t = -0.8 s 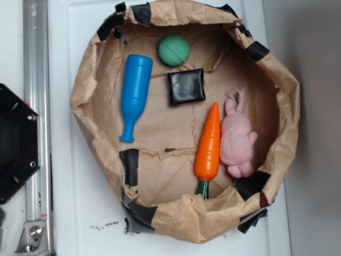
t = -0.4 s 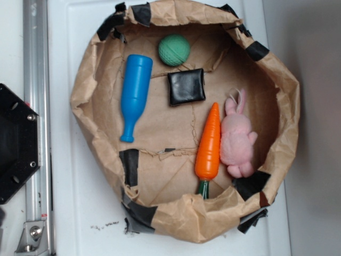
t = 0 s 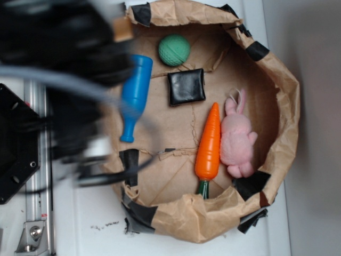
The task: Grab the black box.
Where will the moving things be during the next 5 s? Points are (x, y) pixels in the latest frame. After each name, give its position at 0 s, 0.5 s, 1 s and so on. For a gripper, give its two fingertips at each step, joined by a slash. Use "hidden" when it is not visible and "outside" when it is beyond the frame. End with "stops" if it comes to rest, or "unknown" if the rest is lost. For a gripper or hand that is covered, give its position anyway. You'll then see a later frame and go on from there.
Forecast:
blue plastic bottle: (135, 95) (135, 95) (135, 95) (135, 95) (135, 95) (135, 95) (135, 95) (135, 95) (133, 95) (128, 95) (125, 94)
black robot gripper: (67, 80)/(115, 72) (137, 72)/(183, 72) (172, 63)/(216, 67) (167, 62)/(210, 64) (167, 71)/(209, 68) (166, 78)/(208, 70) (166, 80)/(208, 69) (168, 89)/(202, 67) (167, 90)/(199, 67) (167, 86)/(199, 63) (165, 78)/(197, 56)

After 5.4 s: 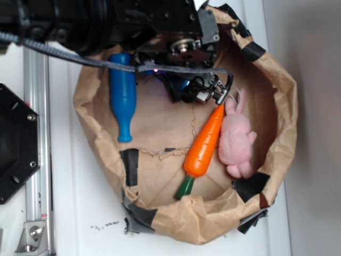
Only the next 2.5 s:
black robot gripper: (163, 71)/(195, 51) (161, 71)/(195, 52) (161, 71)/(198, 53) (161, 69)/(200, 54) (163, 67)/(202, 55) (162, 60)/(209, 55)

